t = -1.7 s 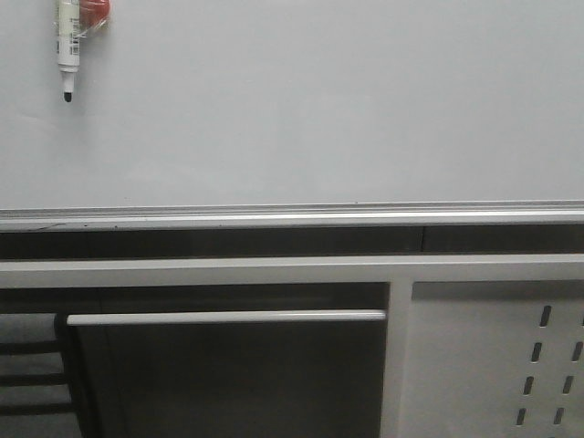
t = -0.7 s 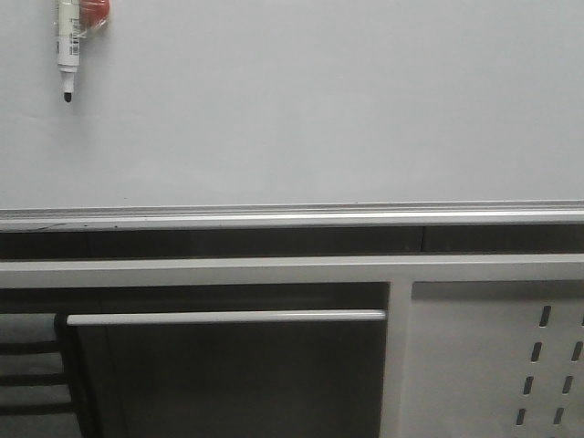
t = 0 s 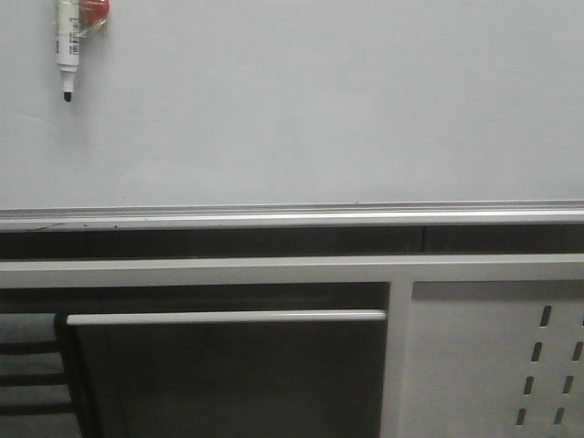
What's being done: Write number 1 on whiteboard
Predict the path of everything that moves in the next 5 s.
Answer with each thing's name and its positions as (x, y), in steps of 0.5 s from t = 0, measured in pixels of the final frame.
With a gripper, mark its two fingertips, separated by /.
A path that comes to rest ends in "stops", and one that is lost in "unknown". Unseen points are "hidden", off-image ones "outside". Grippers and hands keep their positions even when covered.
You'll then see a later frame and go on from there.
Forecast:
white marker with red magnet: (71, 33) (71, 33) (71, 33) (71, 33) (71, 33) (71, 33) (82, 36) (152, 51) (256, 94) (368, 159) (365, 173)
robot's left gripper: outside outside outside outside outside outside outside (133, 1)/(143, 0) (263, 117)/(269, 121) (357, 180)/(365, 188) (356, 196)/(363, 205)

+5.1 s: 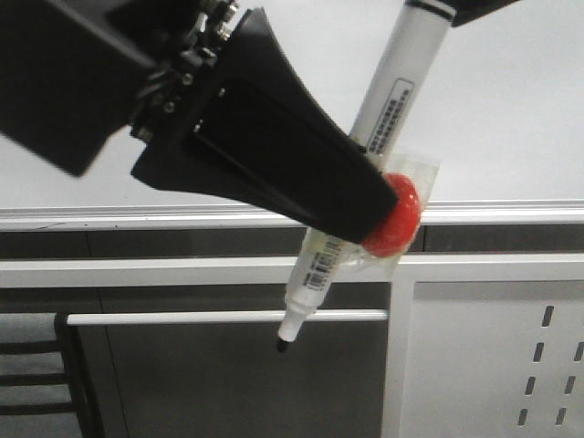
white marker with red magnet: (363, 176) (373, 168) (381, 150) (382, 152) (378, 132) (426, 73) (447, 26) (395, 15) (373, 12) (351, 9) (337, 16)
robot's left gripper: (354, 202)/(361, 212) (357, 198)/(364, 207) (359, 194)/(367, 203) (374, 171)/(382, 179) (367, 174)/(381, 188) outside outside outside outside stops

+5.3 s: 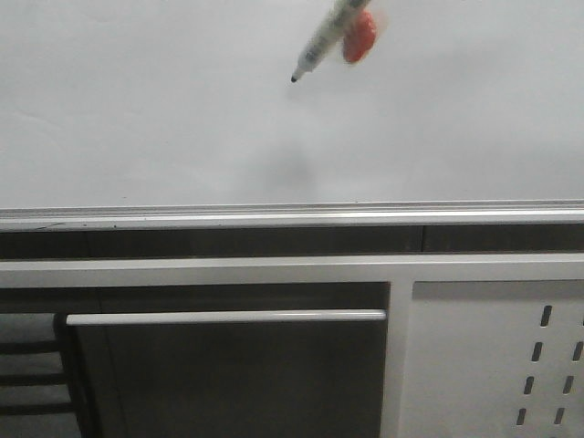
white marker with red magnet: (336, 30) (320, 54) (301, 81) (253, 38) (202, 43) (151, 47) (131, 49) (127, 49) (124, 52) (91, 46) (51, 37)
robot's left gripper: outside outside outside outside outside (125, 21)/(112, 7) (135, 41)/(126, 32) (139, 43)/(131, 38) (135, 48)/(129, 46) (130, 3)/(131, 2) outside

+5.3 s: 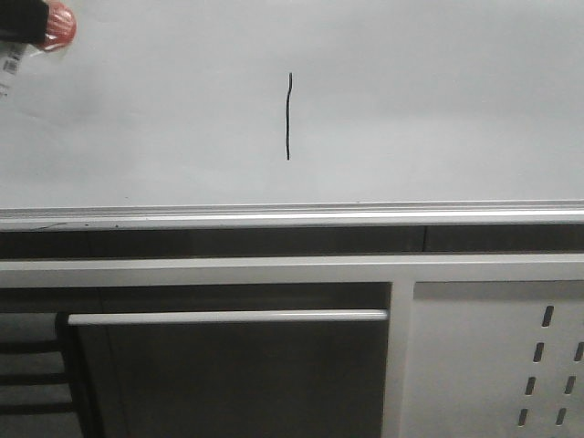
white marker with red magnet: (27, 32) (60, 44) (71, 27) (104, 51) (121, 56) (120, 58) stops
robot's left gripper: (29, 12)/(39, 13) (68, 22)/(78, 26) (79, 5)/(89, 9) (101, 42)/(110, 47) (119, 50)/(128, 54) (107, 49)/(130, 61) outside/(67, 14) outside stops

